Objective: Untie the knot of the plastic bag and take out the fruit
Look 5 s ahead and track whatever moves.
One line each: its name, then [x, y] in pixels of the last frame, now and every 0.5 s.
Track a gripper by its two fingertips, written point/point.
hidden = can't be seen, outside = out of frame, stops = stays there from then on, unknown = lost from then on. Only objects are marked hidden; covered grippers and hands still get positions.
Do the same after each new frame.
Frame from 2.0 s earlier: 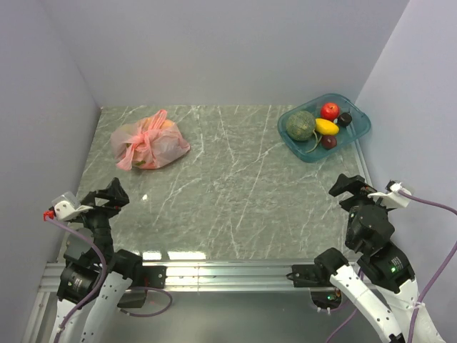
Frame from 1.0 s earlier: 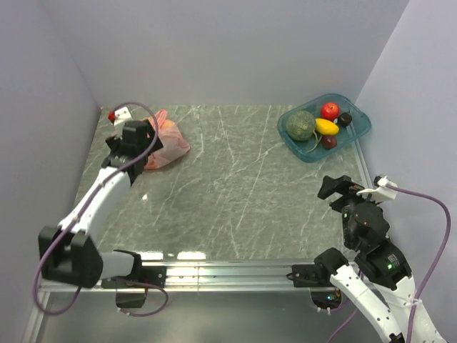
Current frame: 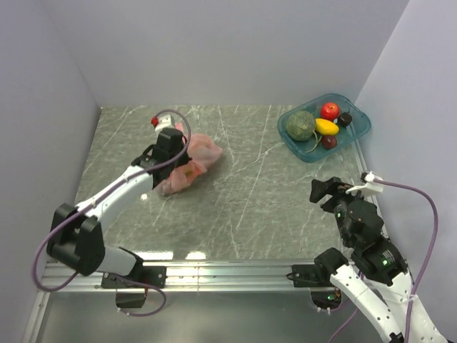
pink plastic bag: [187, 162] [215, 197] [213, 197] [213, 197] [214, 195] [215, 193] [216, 189] [216, 190] [216, 188] stops
robot's left gripper: [186, 154]/[186, 154] [210, 193]/[224, 191] [193, 181]/[214, 178] [198, 191]/[216, 192] [208, 195]/[212, 195] [195, 186]/[195, 186] [175, 180]/[175, 180] [176, 180]/[176, 180] [171, 178]/[171, 178] [164, 160]/[177, 159] [182, 163]/[200, 167]
robot's right gripper: [313, 179]/[333, 186] [281, 184]/[299, 185] [242, 194]/[258, 190] [221, 199]/[232, 196] [224, 194]/[224, 194] [252, 187]/[252, 187] [250, 193]/[261, 191] [227, 190]/[243, 178] [255, 187]/[255, 187] [260, 187]/[262, 187] [245, 169]/[264, 164]

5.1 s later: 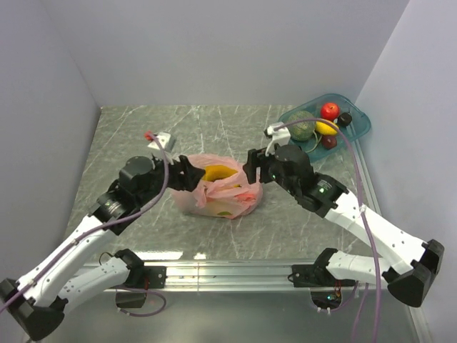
pink plastic bag: [218, 186] [220, 188] [224, 191] [225, 191] [232, 188] [232, 187] [231, 188] [231, 188] [239, 191] stops
yellow mango: hidden [229, 184] [231, 185] [230, 189] [230, 192] [233, 201] [233, 201] [233, 200] [239, 190] stops
bunch of yellow bananas: [216, 174] [218, 175] [222, 179] [225, 180] hidden [228, 176] [228, 176] [228, 176] [233, 181] [235, 178] [235, 177]
robot's left gripper: [187, 165]/[204, 170] [206, 172]/[222, 182] [213, 178]/[228, 190] [220, 192]/[234, 201] [199, 220]/[212, 223] [201, 211]/[218, 214] [201, 200]/[220, 200] [209, 197]/[222, 196] [199, 195]/[199, 195] [186, 192]/[204, 188] [201, 187]/[218, 188]
robot's right gripper: [244, 167]/[263, 161] [226, 170]/[244, 161] [242, 174]/[242, 174] [243, 167]/[243, 167] [268, 149]/[268, 149] [238, 156]/[258, 153] [235, 192]/[257, 184] [247, 196]/[259, 192] [288, 203]/[288, 203] [273, 191]/[285, 192] [243, 178]/[251, 176]

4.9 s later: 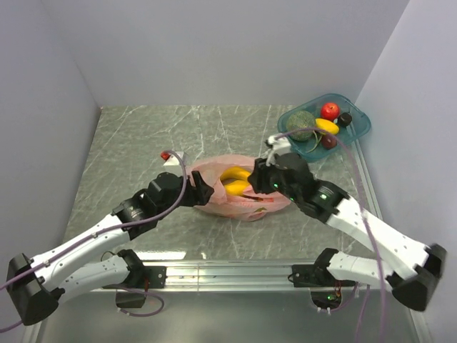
pink plastic bag: [238, 188] [239, 190] [231, 200] [233, 199] [234, 199] [237, 198] [234, 194] [233, 195] [235, 198] stops
dark red apple: [249, 201] [249, 202] hidden hidden hidden hidden hidden hidden [248, 211] stops
robot's left gripper: [196, 188]/[213, 189] [221, 176]/[237, 180] [205, 200]/[222, 201] [207, 192]/[225, 196] [232, 200]/[246, 213] [247, 234]/[250, 237] [239, 233]/[245, 241] [238, 230]/[245, 238] [234, 228]/[241, 236] [232, 227]/[239, 233] [229, 212]/[245, 223]
robot's right gripper: [248, 178]/[258, 175] [253, 189]/[260, 188] [258, 211]/[276, 211] [249, 189]/[266, 186] [246, 188]/[262, 181] [263, 167]/[263, 167] [248, 156]/[262, 154] [234, 179]/[245, 175] [264, 213]/[266, 212] [265, 221]/[271, 221] [251, 198]/[266, 196]

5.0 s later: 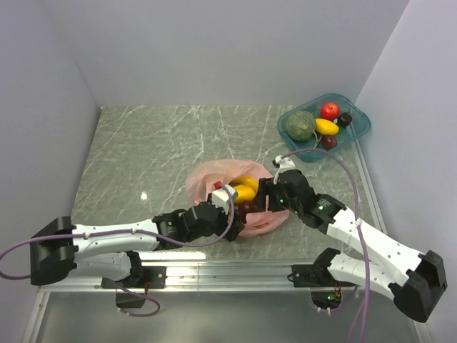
dark red apple: [247, 211] [244, 212] [241, 212] [253, 194] [284, 144] hidden hidden [317, 146] stops
small dark plum: [328, 141] [328, 141] [328, 141] [328, 141] [328, 141] hidden hidden [350, 132] stops
robot's left gripper: [229, 214]/[244, 226] [215, 200]/[234, 210] [170, 177]/[195, 178] [152, 171]/[179, 171] [147, 171]/[173, 169] stops
robot's right gripper: [253, 201]/[269, 198] [241, 205]/[257, 201] [232, 212]/[251, 206] [235, 208]/[253, 202] [267, 143]/[289, 143] [321, 122]/[337, 132] [313, 118]/[331, 129] [254, 139]/[274, 135] [235, 198]/[248, 186] [235, 200]/[246, 183] [237, 210]/[245, 197]

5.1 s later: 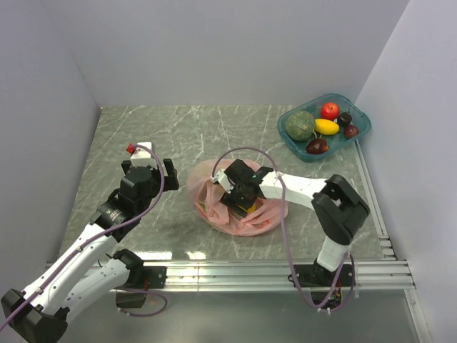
yellow mango: [245, 204] [249, 180] [280, 138] hidden hidden [323, 122] stops
bunch of yellow bananas: hidden hidden [238, 182] [238, 182] [238, 182] [238, 182] [238, 182] hidden hidden hidden [229, 176]
yellow mango: [326, 126] [326, 126] [326, 126] hidden [327, 128] [332, 136] stops
robot's right gripper: [239, 213]/[247, 199] [245, 204]/[256, 190] [261, 154]/[279, 148] [322, 116]/[338, 125] [329, 115]/[344, 127] [318, 114]/[336, 125] [247, 148]/[264, 141] [242, 193]/[253, 184] [245, 183]/[258, 173] [244, 172]/[258, 161] [244, 176]/[246, 173]

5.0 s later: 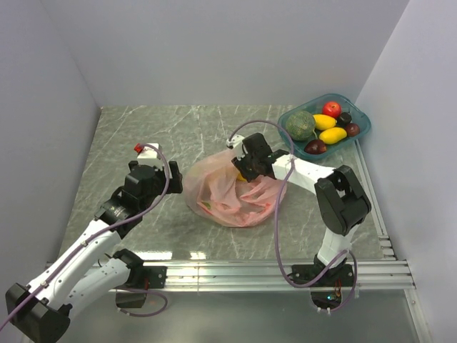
pink plastic bag: [235, 189] [230, 196] stops
bunch of yellow bananas: [229, 175] [224, 182] [224, 187] [224, 187] [225, 189] [227, 191] [238, 164] [303, 102] [319, 113] [324, 119] [326, 122]
robot's left gripper: [155, 174]/[181, 175] [161, 175]/[185, 177] [185, 180]/[204, 187] [202, 201]/[223, 213] [202, 204]/[202, 204] [191, 187]/[191, 187] [195, 194]/[195, 194] [194, 195]/[194, 195] [190, 188]/[190, 188] [192, 184]/[192, 184] [191, 192]/[191, 192]
robot's right gripper: [243, 176]/[247, 172] [242, 186]/[242, 185] [244, 193]/[246, 192] [245, 193]/[247, 191] [246, 195]/[248, 193] [248, 205]/[250, 203] [245, 182]/[248, 181] [305, 128]/[308, 129] [329, 125]/[334, 128] [308, 118]/[325, 126] [224, 173]/[236, 167]

